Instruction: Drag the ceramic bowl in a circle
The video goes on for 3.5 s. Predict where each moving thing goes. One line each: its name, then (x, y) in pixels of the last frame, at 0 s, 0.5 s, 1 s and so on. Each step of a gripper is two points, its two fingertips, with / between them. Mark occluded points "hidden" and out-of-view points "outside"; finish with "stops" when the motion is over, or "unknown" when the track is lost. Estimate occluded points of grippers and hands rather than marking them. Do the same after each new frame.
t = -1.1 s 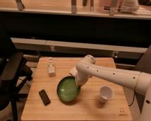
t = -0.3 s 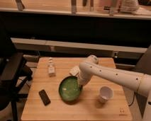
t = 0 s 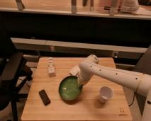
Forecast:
green ceramic bowl: (71, 89) (72, 88) (73, 88) (74, 88) (74, 88) (74, 88) (72, 88) (72, 88)
robot's right gripper: (82, 86)/(81, 86) (83, 86)/(82, 86) (84, 86)/(83, 86) (85, 86)/(84, 86) (86, 86)/(85, 87) (87, 87)/(86, 87) (84, 87)/(83, 87) (84, 86)/(83, 86)

